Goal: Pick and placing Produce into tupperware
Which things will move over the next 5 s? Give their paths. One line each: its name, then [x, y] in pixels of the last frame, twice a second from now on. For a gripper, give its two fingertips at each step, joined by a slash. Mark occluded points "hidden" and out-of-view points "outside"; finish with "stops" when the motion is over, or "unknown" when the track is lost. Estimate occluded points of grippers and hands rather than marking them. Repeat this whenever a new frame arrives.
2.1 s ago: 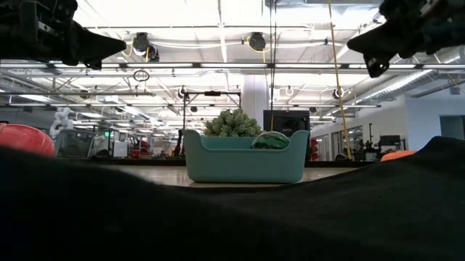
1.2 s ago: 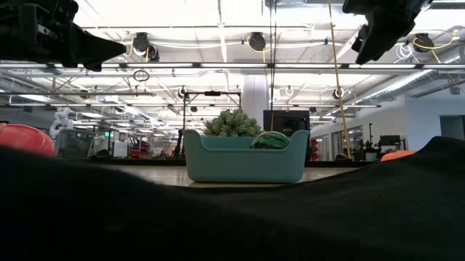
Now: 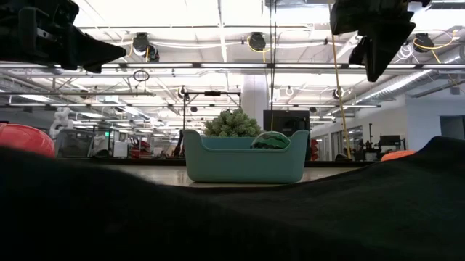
orange toy fruit: [400, 164] [400, 164] [400, 164] [400, 164] [400, 164] [400, 164] [401, 164] [400, 161] [389, 146] [378, 132] [358, 73]
robot's left gripper: [125, 53]/[123, 52] [125, 58]/[123, 57] [124, 60]/[122, 59] stops
robot's right gripper: [376, 75]/[372, 79] [389, 91]/[370, 104] [396, 123]/[372, 133] [404, 137]/[379, 147] [403, 152]/[380, 160] [413, 167]/[386, 172] [404, 168]/[380, 170] [405, 169]/[386, 170] [402, 168]/[382, 169] [377, 135]/[362, 140] [362, 75]/[347, 86]

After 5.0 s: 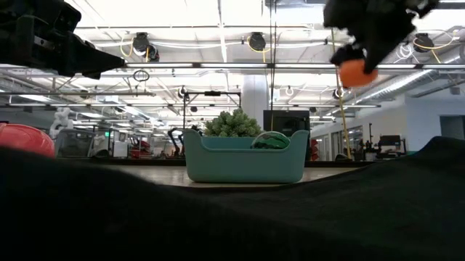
orange toy fruit: [358, 73] [312, 37] [278, 55] [243, 72] [219, 87] [219, 109] [221, 123] [216, 129] [217, 141] stops
robot's right gripper: [362, 75]/[347, 86] [311, 36]/[305, 48] [274, 54]/[267, 68] [235, 62]/[228, 74] [227, 94]/[210, 99] [231, 122]/[207, 117] [231, 133]/[210, 127] [226, 140]/[206, 135] [227, 150]/[208, 145] [229, 151]/[210, 146] [230, 152]/[212, 148]

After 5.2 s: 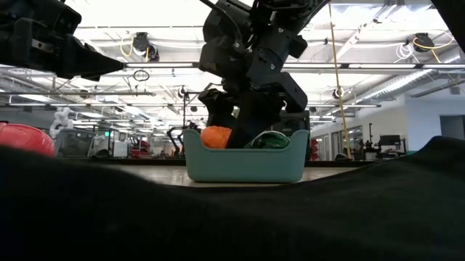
orange toy fruit: [219, 143] [221, 161] stops
robot's right gripper: [227, 150]/[210, 146] [230, 151]/[211, 147] [233, 129]/[218, 124] [234, 95]/[227, 95] [236, 53]/[236, 54] [274, 42]/[274, 42] [312, 23]/[312, 23] [330, 37]/[330, 37] [344, 37]/[344, 37] [355, 29]/[355, 29] [356, 41]/[356, 41]

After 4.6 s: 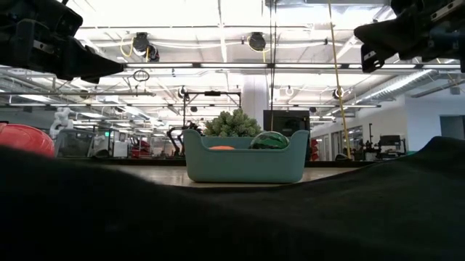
robot's left gripper: [123, 69]/[121, 68] [123, 69]/[121, 69] [115, 68]/[112, 67] [113, 49]/[110, 48] [122, 16]/[109, 8] [137, 20]/outside [139, 34]/outside [132, 41]/outside [115, 87]/[24, 72] [94, 80]/outside [88, 87]/outside
robot's right gripper: [355, 30]/[355, 30] [356, 41]/[356, 41] [356, 41]/[356, 41] [356, 41]/[356, 41] [356, 46]/[356, 46] [356, 46]/[356, 46] [356, 47]/[356, 47] stops

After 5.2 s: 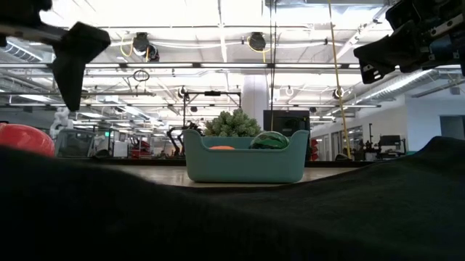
red toy fruit: [16, 152] [16, 152] [16, 152] [16, 152] [16, 152] [13, 152] [16, 146] [48, 110] [99, 63] [132, 19] [139, 2]
robot's left gripper: [77, 111]/outside [69, 127]/outside [70, 151]/outside [83, 153]/outside [78, 155]/outside [61, 159]/outside [54, 160]/outside [90, 112]/[18, 116] [137, 74]/[89, 69] [162, 15]/outside outside

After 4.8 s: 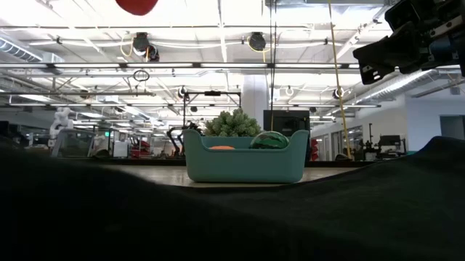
orange toy fruit: [222, 161] [222, 161] [222, 161] [222, 161] [222, 161] [222, 161] [222, 161] [222, 161] [222, 161] [214, 155] [211, 154]
red toy fruit: [137, 0] [143, 6] [150, 12] [163, 14] [177, 17] [197, 37] [216, 77] [226, 110] [229, 118] [230, 133] [230, 136]
robot's left gripper: outside outside [165, 16]/outside [173, 16]/[162, 2] [188, 20]/[180, 5] [210, 35]/[201, 20] [232, 79]/[223, 69] [242, 107]/[230, 105] [247, 107]/[228, 114] [245, 126]/[225, 138] [246, 129]/[226, 142]

